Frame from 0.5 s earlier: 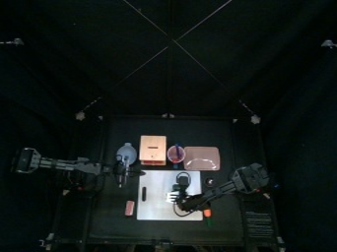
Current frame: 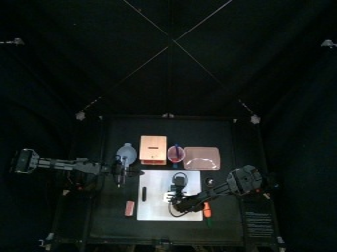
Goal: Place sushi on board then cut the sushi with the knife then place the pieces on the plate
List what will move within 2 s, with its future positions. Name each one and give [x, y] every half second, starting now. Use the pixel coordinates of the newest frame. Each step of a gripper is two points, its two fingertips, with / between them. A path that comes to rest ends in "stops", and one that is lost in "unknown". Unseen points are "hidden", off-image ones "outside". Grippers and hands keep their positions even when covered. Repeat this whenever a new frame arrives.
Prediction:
left gripper: [144, 174]/[144, 172] [143, 174]/[143, 172] [143, 174]/[143, 172] [139, 171]/[139, 170] [135, 169]/[135, 168]
right gripper: [171, 192]/[179, 193] [171, 189]/[184, 185] [166, 173]/[180, 160] [166, 171]/[175, 157] [165, 168]/[170, 154]

